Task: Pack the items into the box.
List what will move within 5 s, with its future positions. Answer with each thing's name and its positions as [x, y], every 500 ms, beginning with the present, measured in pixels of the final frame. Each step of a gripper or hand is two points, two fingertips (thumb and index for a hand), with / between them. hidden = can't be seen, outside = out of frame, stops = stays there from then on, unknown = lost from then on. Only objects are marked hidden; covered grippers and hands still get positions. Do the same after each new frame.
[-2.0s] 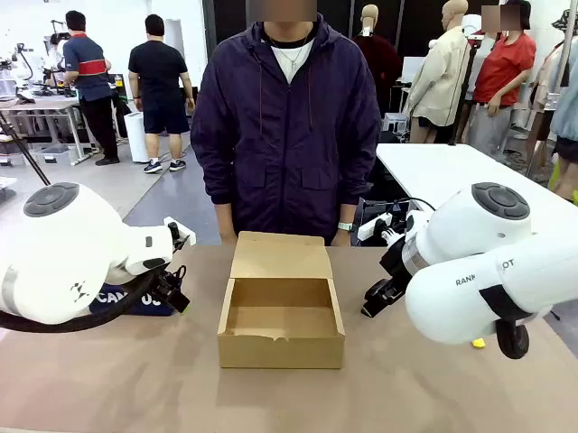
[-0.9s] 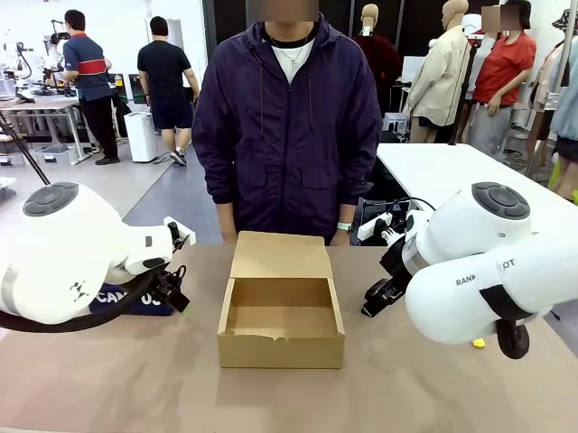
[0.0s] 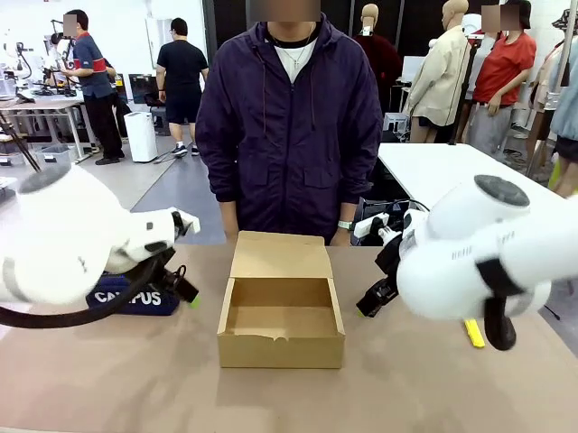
hand on the left: [240, 253]/[235, 265] [242, 252]/[236, 264] [245, 238]/[242, 249] [246, 171]/[249, 178] [191, 219]/[169, 234] [175, 235]/[148, 254] [177, 240]/[152, 258] [202, 243]/[186, 259] [227, 246]/[220, 260] [243, 248]/[239, 261] [249, 249]/[244, 262]
hand on the right: [330, 253]/[334, 266] [330, 252]/[334, 265] [333, 251]/[338, 264] [343, 252]/[347, 265] [333, 250]/[337, 263] [327, 249]/[331, 262] [326, 251]/[331, 264] [331, 250]/[335, 264] [335, 250]/[340, 264] stops
robot's left gripper: [194, 304]/[165, 288] [149, 195]/[129, 214] outside outside outside outside [40, 200]/[10, 223] [96, 243]/[61, 240] [92, 244]/[56, 241] [125, 243]/[105, 230] [114, 277]/[129, 253]
robot's right gripper: [389, 294]/[361, 313] [438, 238]/[415, 219] outside outside outside stops

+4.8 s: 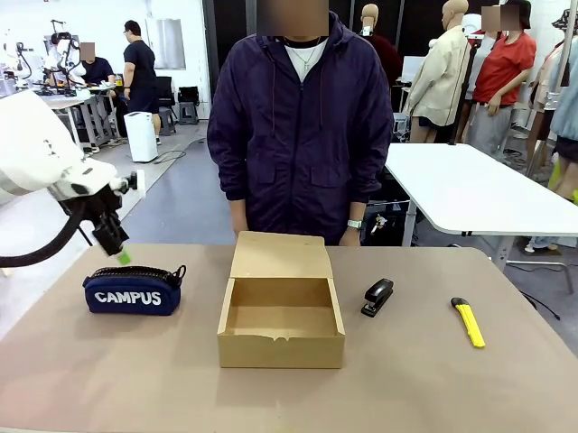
navy CAMPUS pencil case: [133, 291] [133, 291] [133, 291] [133, 292] [133, 292] [134, 292] [132, 294] [118, 280] [69, 235] [81, 241] [145, 234]
robot's left gripper: [127, 262]/[126, 241] [111, 279]/[127, 254] [119, 286]/[133, 260] [129, 296]/[141, 271] [131, 304]/[143, 282] [136, 301]/[142, 290] [138, 295]/[138, 295] [126, 282]/[126, 282] [81, 236]/[81, 236] [92, 244]/[92, 244] [150, 237]/[150, 237]

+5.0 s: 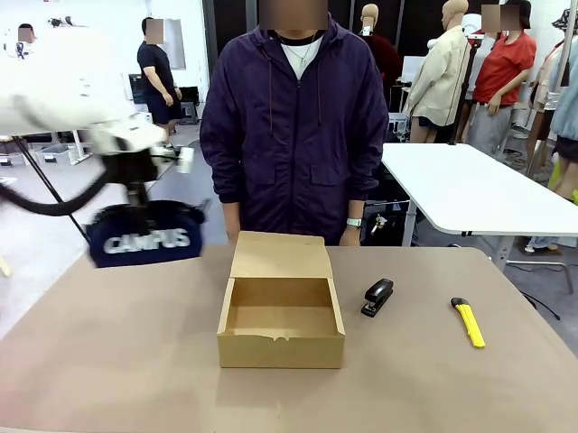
navy CAMPUS pencil case: [145, 234] [253, 247] [278, 268] [276, 297] [279, 310] [285, 316] stops
robot's left gripper: [150, 237]/[150, 237] [257, 250]/[257, 250] [282, 269]/[282, 269] [281, 297]/[281, 297] [283, 312]/[283, 312] [288, 315]/[288, 311] [289, 311]/[289, 296] [264, 244]/[263, 218] [150, 229]/[139, 223] [33, 216]/[32, 236] [68, 233]/[63, 246]

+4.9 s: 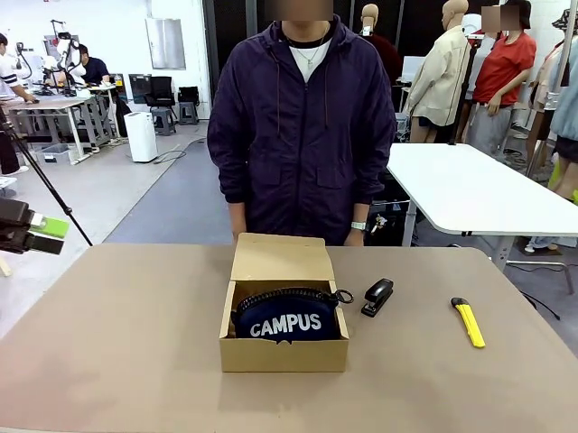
hand on the left: [248, 252]/[244, 264] [248, 252]/[243, 265] [244, 253]/[240, 265] [234, 250]/[230, 264] [225, 247]/[222, 262] [223, 246]/[219, 262] [232, 248]/[227, 263] [242, 249]/[237, 263] [252, 250]/[247, 262] [242, 250]/[237, 263] [233, 250]/[229, 263]
hand on the right: [343, 251]/[348, 264] [338, 228]/[337, 238] [392, 238]/[408, 251] [425, 254]/[454, 271] [420, 257]/[449, 275] [418, 253]/[446, 270] [372, 231]/[379, 241] [358, 238]/[362, 249] [356, 253]/[360, 266] [345, 254]/[350, 267] [336, 254]/[341, 268]
robot's right gripper: outside outside outside outside outside/[556, 229] [534, 269]/[486, 263] [539, 274]/[490, 276] [519, 289]/[473, 293] [503, 322]/[460, 325] [500, 325]/[458, 327] [498, 327]/[456, 326]

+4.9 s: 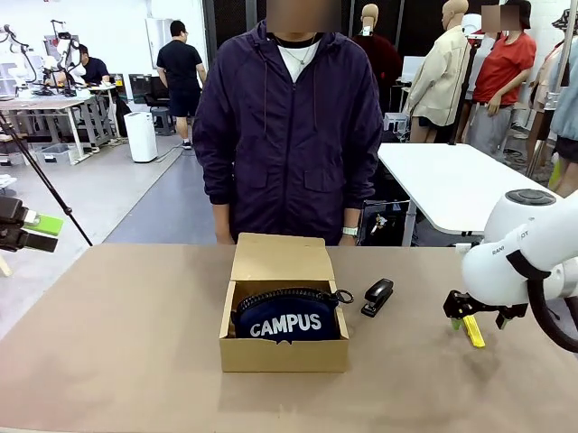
yellow utility knife: [469, 322] [469, 322] [469, 322] [469, 322] [469, 322] [471, 298] [453, 278] [431, 260] [362, 256] [263, 262] [275, 301]
robot's right gripper: [498, 327]/[456, 326] [496, 329]/[454, 325] [484, 326]/[458, 324] [475, 323]/[463, 322] [474, 323]/[463, 322] [475, 303]/[464, 303] [486, 278]/[475, 279] [476, 277]/[465, 277] [348, 241]/[342, 246] [265, 259]/[264, 267] [276, 303]/[277, 312]

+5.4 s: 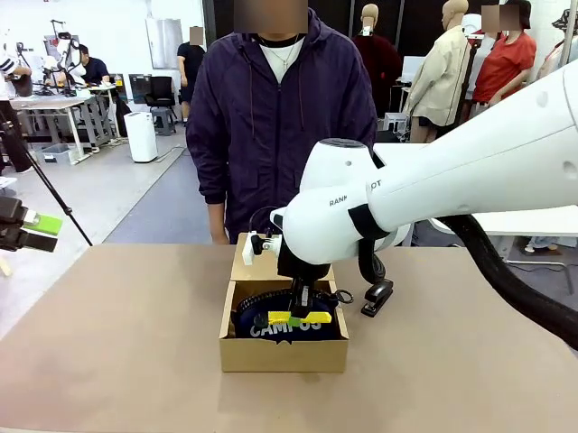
hand on the left: [229, 246]/[226, 262] [229, 246]/[226, 262] [230, 246]/[227, 262] [230, 246]/[227, 262] [233, 247]/[229, 262] [239, 250]/[235, 263] [247, 250]/[242, 263] [243, 248]/[238, 261] [228, 246]/[223, 260] [221, 246]/[217, 260] [222, 246]/[218, 261]
hand on the right: outside outside [329, 252]/[333, 265] [329, 252]/[334, 265] [332, 251]/[336, 265] [335, 250]/[340, 264] [335, 231]/[336, 242] [342, 237]/[356, 253] [346, 248]/[370, 267] [341, 243]/[361, 259] [335, 236]/[348, 248]
robot's right gripper: [293, 315]/[293, 323] [295, 307]/[293, 324] [312, 285]/[305, 311] [436, 267]/[425, 273] [527, 287]/[509, 254] [552, 283]/[546, 237] [547, 285]/[537, 240] [548, 285]/[539, 240] [548, 285]/[539, 240] [509, 283]/[483, 247] [452, 260]/[408, 258]

